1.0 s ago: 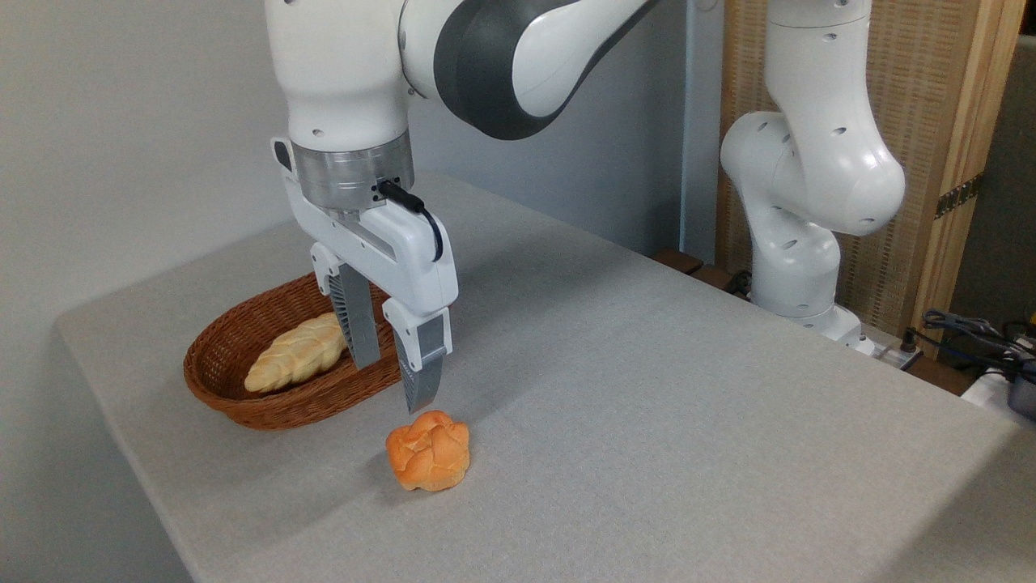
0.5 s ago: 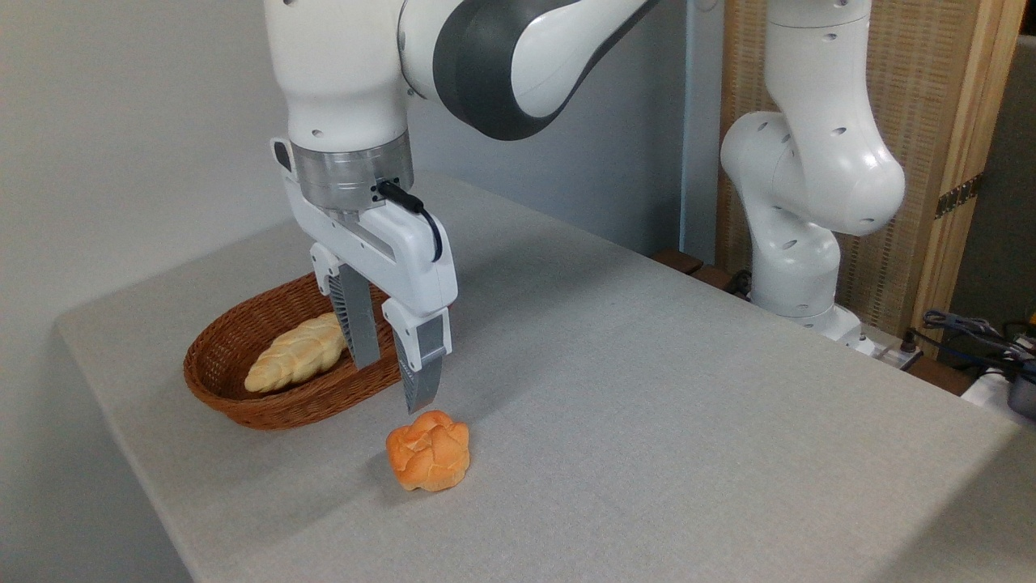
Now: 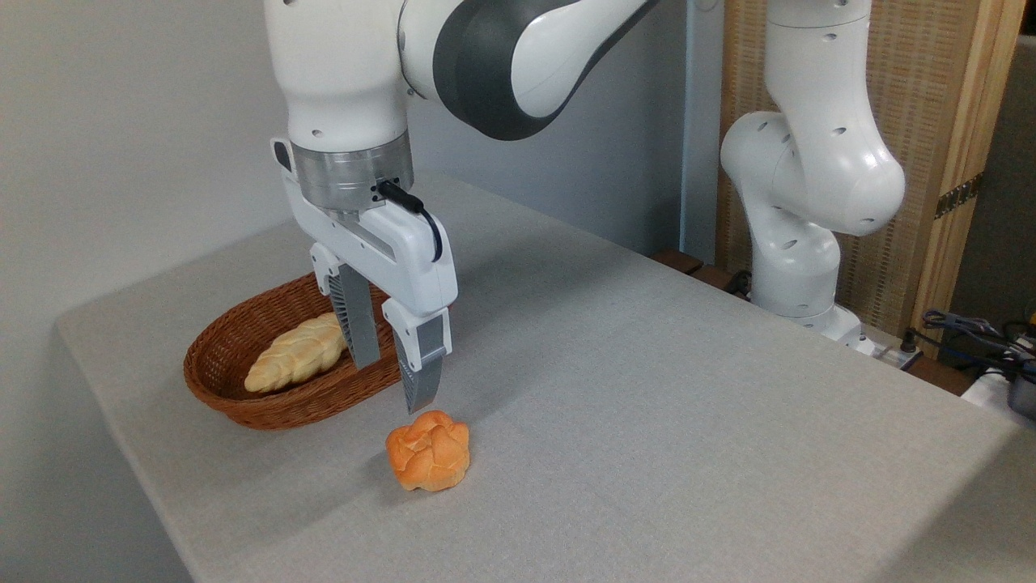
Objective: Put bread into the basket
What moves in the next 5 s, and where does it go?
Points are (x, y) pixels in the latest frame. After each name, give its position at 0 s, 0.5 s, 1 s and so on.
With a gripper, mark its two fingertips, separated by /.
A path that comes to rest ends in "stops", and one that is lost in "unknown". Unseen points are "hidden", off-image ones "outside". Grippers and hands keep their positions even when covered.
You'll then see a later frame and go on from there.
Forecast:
robot gripper with gray fingers: (366, 366)/(416, 411) (366, 366)/(416, 411) (366, 366)/(416, 411) (366, 366)/(416, 411) (366, 366)/(416, 411) (366, 366)/(416, 411) (369, 372)/(419, 417) (384, 401)/(432, 446) (405, 436)/(448, 479) stops

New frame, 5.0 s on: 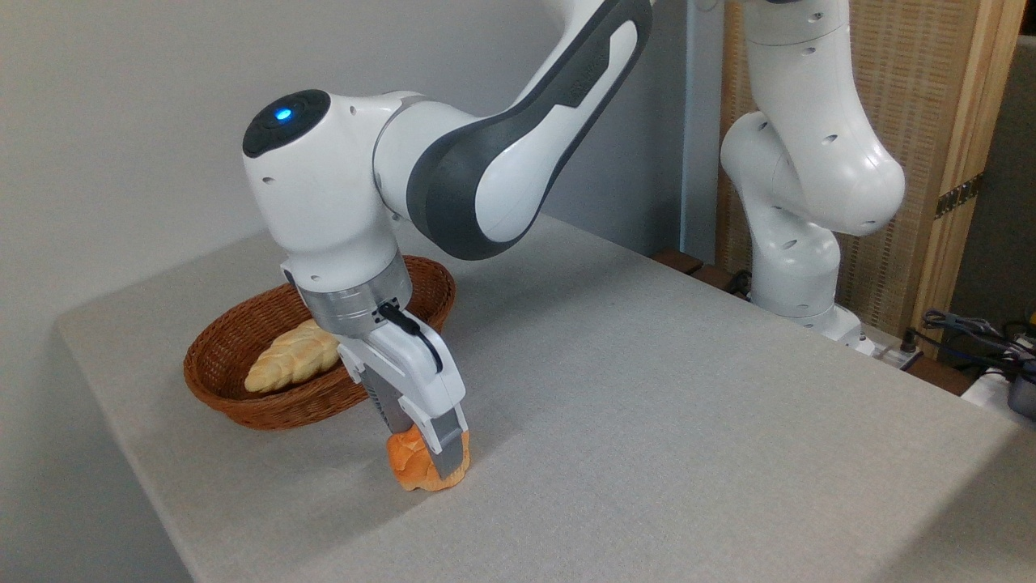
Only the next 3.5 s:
round orange bread roll: (429, 450) (412, 438) (348, 359) (314, 300) (304, 302) (280, 317) stops
robot gripper with gray fingers: (406, 439)/(447, 478) (396, 427)/(417, 449) (332, 345)/(354, 369) (299, 287)/(319, 309) (290, 289)/(311, 313) (273, 282)/(304, 318) (251, 294)/(296, 335) (311, 342)/(367, 385)

